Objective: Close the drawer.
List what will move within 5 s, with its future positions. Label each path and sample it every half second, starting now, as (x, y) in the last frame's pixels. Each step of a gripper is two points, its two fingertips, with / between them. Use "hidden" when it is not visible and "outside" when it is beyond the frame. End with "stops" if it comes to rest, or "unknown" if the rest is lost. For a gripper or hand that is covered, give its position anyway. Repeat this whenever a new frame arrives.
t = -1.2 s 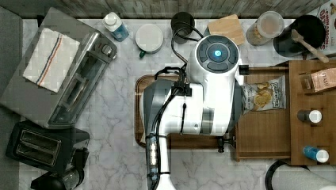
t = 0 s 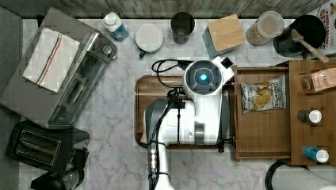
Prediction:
wooden drawer with black handle: (261, 113) (261, 113) (261, 113) (261, 113) (265, 113) (277, 113) (288, 112) (302, 112) (310, 112) stops
bag of potato chips: (264, 95) (264, 95) (264, 95) (264, 95) (268, 95) (278, 95) (289, 95) hidden hidden hidden hidden
gripper: (202, 93)/(197, 93) (204, 101)/(199, 101) (201, 109)/(197, 110) (200, 106)/(196, 106) (212, 111)/(208, 111) (226, 109)/(221, 109) (245, 108)/(241, 110) (268, 109)/(264, 110) (270, 110)/(266, 111) stops

